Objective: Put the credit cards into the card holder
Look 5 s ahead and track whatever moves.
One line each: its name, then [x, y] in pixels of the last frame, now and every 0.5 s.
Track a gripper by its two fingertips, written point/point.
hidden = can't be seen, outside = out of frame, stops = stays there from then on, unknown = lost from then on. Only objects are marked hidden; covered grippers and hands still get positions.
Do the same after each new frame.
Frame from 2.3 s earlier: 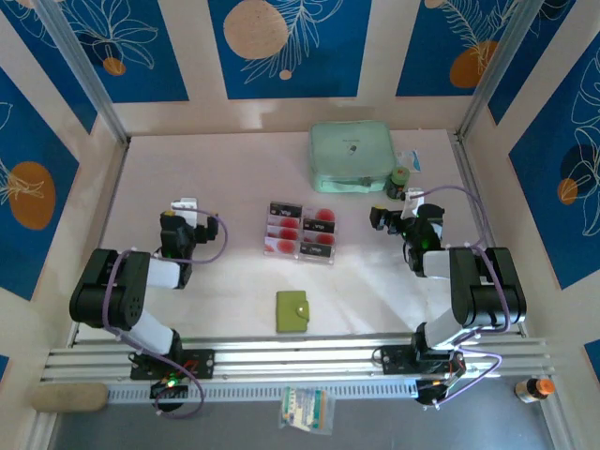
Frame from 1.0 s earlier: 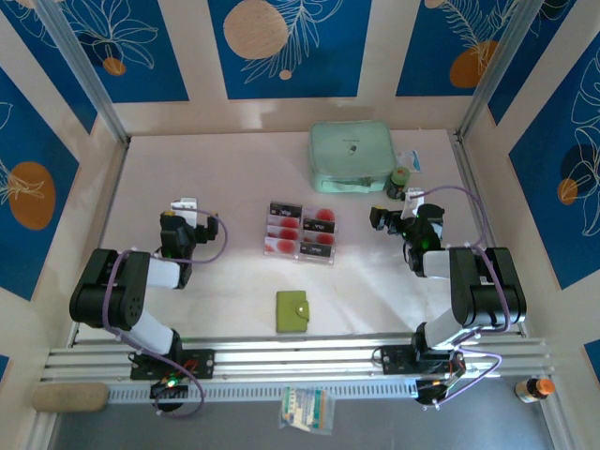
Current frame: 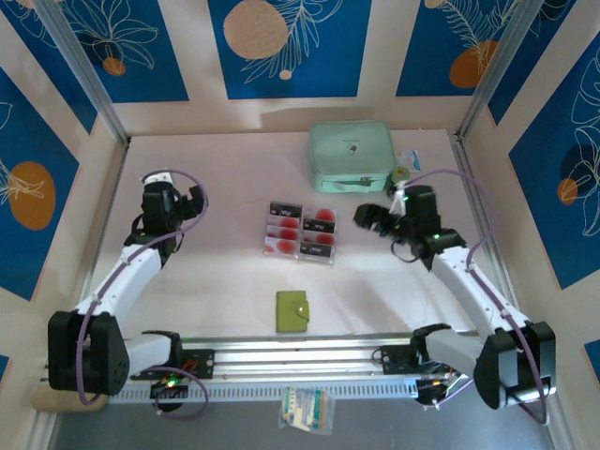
green card holder: [292, 311] [292, 311] [292, 311] [292, 311] [292, 311] [290, 309] [288, 292] [287, 237] [281, 202] [269, 191] [271, 190]
robot's left gripper: [163, 201]/[195, 191] [201, 227]/[233, 220] [212, 234]/[244, 229] [213, 236]/[245, 233] [213, 237]/[246, 234] [214, 238]/[247, 235] [215, 232]/[248, 228] [232, 210]/[259, 209] [249, 192]/[266, 189] [258, 178]/[266, 175] [261, 175]/[263, 174]
robot's right gripper: [359, 214]/[379, 221] [310, 290]/[325, 292] [300, 285]/[312, 286] [297, 286]/[309, 287] [295, 287]/[305, 288] [300, 290]/[301, 290] [296, 269]/[296, 269] [296, 213]/[296, 213] [292, 172]/[292, 172] [282, 167]/[282, 167] [282, 166]/[282, 166]

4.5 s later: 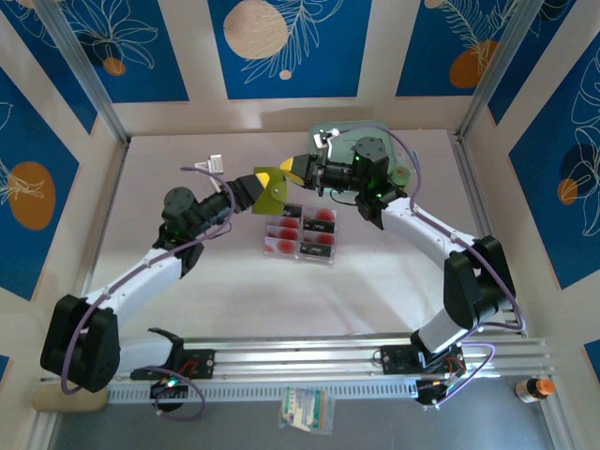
green card holder: [269, 191] [271, 190] [244, 190] [227, 195] [210, 201] [222, 203] [229, 211] [240, 218] [243, 217] [243, 219] [238, 205]
clear tray of credit cards: [301, 233] [301, 233] [301, 233] [302, 232] [304, 232] [331, 221] [338, 217] stops
robot's left gripper: [258, 178]/[266, 175] [261, 175]/[263, 174] [232, 175]/[233, 175] [198, 184]/[199, 183] [196, 188]/[197, 187] [209, 190]/[210, 189] [219, 198]/[220, 197] [230, 205]/[232, 204] [235, 204]/[236, 203] [237, 205]/[238, 205] [237, 209]/[239, 208]
robot's right gripper: [282, 167]/[282, 167] [282, 166]/[282, 166] [284, 187]/[291, 195] [247, 258]/[258, 258] [245, 257]/[257, 255] [270, 244]/[282, 242] [267, 220]/[279, 219] [252, 219]/[268, 216] [249, 221]/[264, 218] [251, 220]/[258, 218] [255, 223]/[255, 223]

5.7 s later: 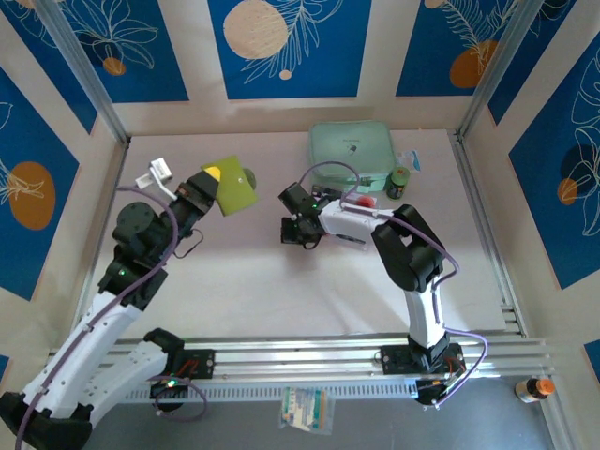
green card holder: [231, 186] [241, 190] [251, 194] [259, 197] [260, 195] [261, 193] [262, 191] [262, 188] [262, 185] stops
robot's left gripper: [218, 171]/[219, 170] [234, 196]/[235, 195] [246, 191]/[246, 190] [247, 184]/[247, 184] [248, 182]/[248, 181] [249, 182]/[249, 182] [250, 180]/[250, 179] [250, 176]/[250, 175] stops
robot's right gripper: [291, 238]/[291, 238] [287, 217]/[287, 217] [283, 200]/[297, 205] [280, 189]/[291, 195] [292, 189]/[304, 197] [276, 184]/[289, 190] [289, 191]/[297, 196] [285, 186]/[289, 193] [282, 187]/[284, 191] [281, 189]/[282, 193] [279, 188]/[280, 194]

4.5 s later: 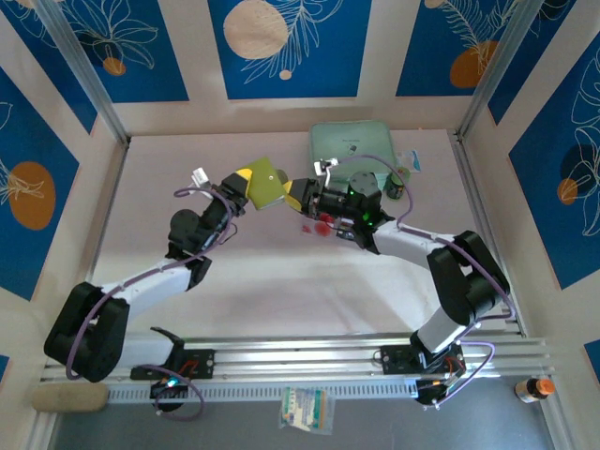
green card holder: [263, 183] [264, 183] [265, 181] [267, 183] [273, 205] [280, 230] [280, 238] [283, 240] [284, 242] stops
robot's left gripper: [250, 173]/[250, 172] [251, 172]/[251, 172] [252, 171]/[252, 170] [254, 172]/[253, 171] [255, 198]/[256, 190] [242, 203]/[261, 189] [253, 219]/[284, 218] [250, 226]/[282, 228] [252, 230]/[284, 232] [245, 236]/[277, 239] [245, 232]/[277, 234]
robot's right gripper: [281, 189]/[282, 193] [279, 188]/[280, 194] [280, 188]/[280, 196] [278, 189]/[279, 193] [283, 210]/[283, 211] [289, 235]/[289, 235] [286, 240]/[286, 240] [290, 243]/[290, 243] [289, 245]/[289, 245] stops

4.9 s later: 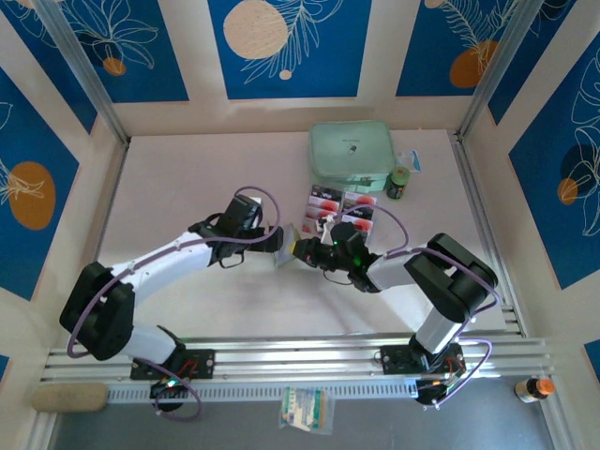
green card holder: [287, 246] [287, 246] [287, 247] [282, 252] [279, 256] stops
robot's left gripper: [244, 235]/[276, 237] [248, 229]/[280, 231] [247, 233]/[279, 235] [228, 249]/[260, 253] [241, 240]/[273, 248] [238, 252]/[271, 256] [251, 237]/[283, 237] [255, 242]/[287, 244] [252, 248]/[283, 251] [242, 250]/[274, 254] [239, 248]/[271, 256]
robot's right gripper: [292, 248]/[292, 248] [292, 248]/[293, 248] [293, 249]/[293, 249] [297, 255]/[297, 255] [293, 259]/[293, 259] stops

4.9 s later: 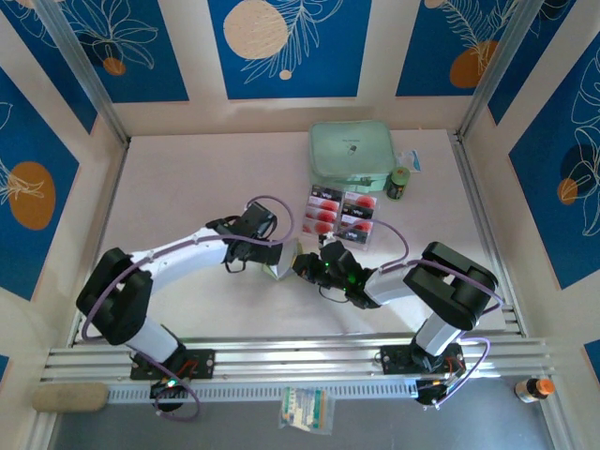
robot's left gripper: [240, 245]/[272, 253] [232, 252]/[263, 261] [234, 251]/[265, 260] [235, 249]/[267, 259] [237, 245]/[269, 256] [232, 249]/[262, 261] [231, 249]/[262, 261] [232, 247]/[263, 258] [235, 249]/[266, 259] [243, 255]/[275, 261] [250, 253]/[281, 258]
robot's right gripper: [295, 262]/[295, 262] [294, 262]/[301, 266] [309, 260]/[315, 263] [294, 247]/[297, 247] [303, 249]/[303, 249] [311, 258]/[311, 258] [308, 257]/[308, 257] [290, 243]/[290, 243] [299, 249]/[299, 249] [295, 252]/[295, 252] [293, 253]/[293, 253]

